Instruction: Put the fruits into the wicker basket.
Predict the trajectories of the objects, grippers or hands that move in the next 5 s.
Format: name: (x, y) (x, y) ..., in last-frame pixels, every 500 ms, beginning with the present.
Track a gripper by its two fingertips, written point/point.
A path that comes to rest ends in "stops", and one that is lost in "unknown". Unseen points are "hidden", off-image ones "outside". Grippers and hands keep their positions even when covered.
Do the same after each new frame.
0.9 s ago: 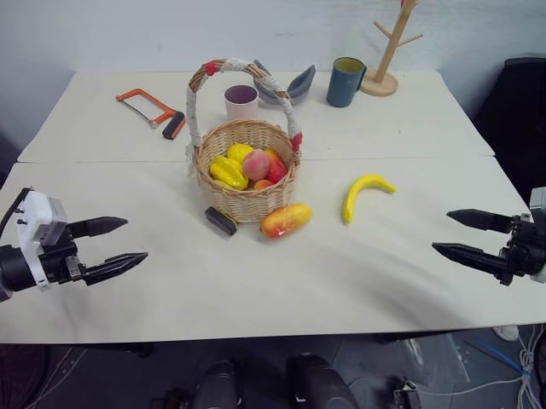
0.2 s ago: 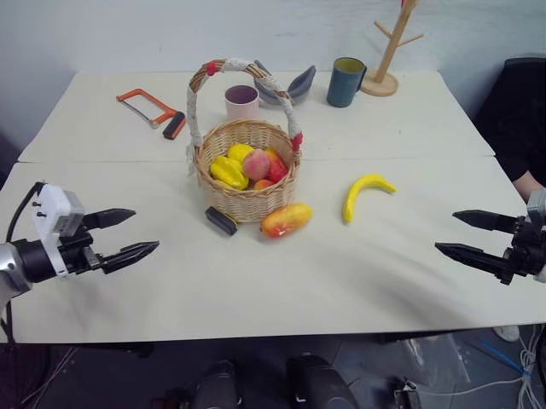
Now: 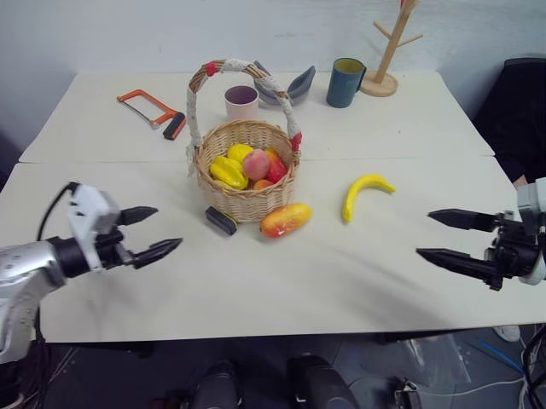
black and yellow block: (221, 221) (224, 220) (230, 216) (229, 213) (230, 210) (231, 210) (220, 210) (220, 214) (131, 220) (89, 241) hidden
wicker basket: (246, 158) (249, 158) (260, 151) (258, 151) (258, 152) (260, 152) (264, 150) (262, 150) (256, 151) (255, 151) (250, 151)
left gripper: (159, 210)/(183, 239) (207, 216)/(234, 239) (221, 210)/(248, 231) (203, 217)/(224, 230) (169, 217)/(185, 224) (199, 204)/(226, 223) (219, 198)/(246, 217) (226, 202)/(236, 215) (135, 206)/(143, 219) (81, 208)/(109, 211) (170, 214)/(183, 241)
right gripper: (427, 215)/(415, 250) (378, 204)/(373, 261) (372, 204)/(361, 256) (369, 204)/(358, 255) (364, 204)/(355, 254) (360, 203)/(352, 251) (361, 208)/(350, 256) (364, 204)/(352, 254) (355, 197)/(345, 246) (345, 197)/(337, 246) (312, 199)/(306, 245)

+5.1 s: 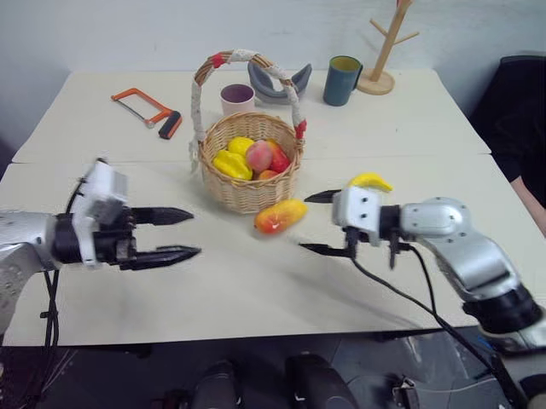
orange-yellow mango: (281, 216) (275, 215) (264, 186) (253, 157) (246, 161) (242, 166) (243, 166) (242, 166) (241, 166) (243, 166) (239, 170)
yellow banana: (357, 187) (352, 183) (352, 183) (353, 182) (352, 182) (350, 182) (348, 181) (311, 166) (231, 136) (234, 134) (228, 136)
left gripper: (195, 216)/(202, 250) (223, 213)/(226, 252) (215, 202)/(221, 239) (206, 191)/(217, 225) (214, 188)/(225, 222) (228, 184)/(239, 220) (230, 180)/(241, 215) (220, 177)/(232, 211) (202, 170)/(217, 203) (203, 166)/(219, 199) (213, 158)/(229, 193)
right gripper: (304, 199)/(299, 245) (286, 195)/(283, 233) (275, 162)/(266, 199) (264, 129)/(249, 164) (328, 142)/(303, 169) (363, 177)/(333, 193) (354, 190)/(334, 202) (322, 185)/(310, 193) (253, 153)/(241, 166) (253, 125)/(234, 144) (303, 108)/(280, 124)

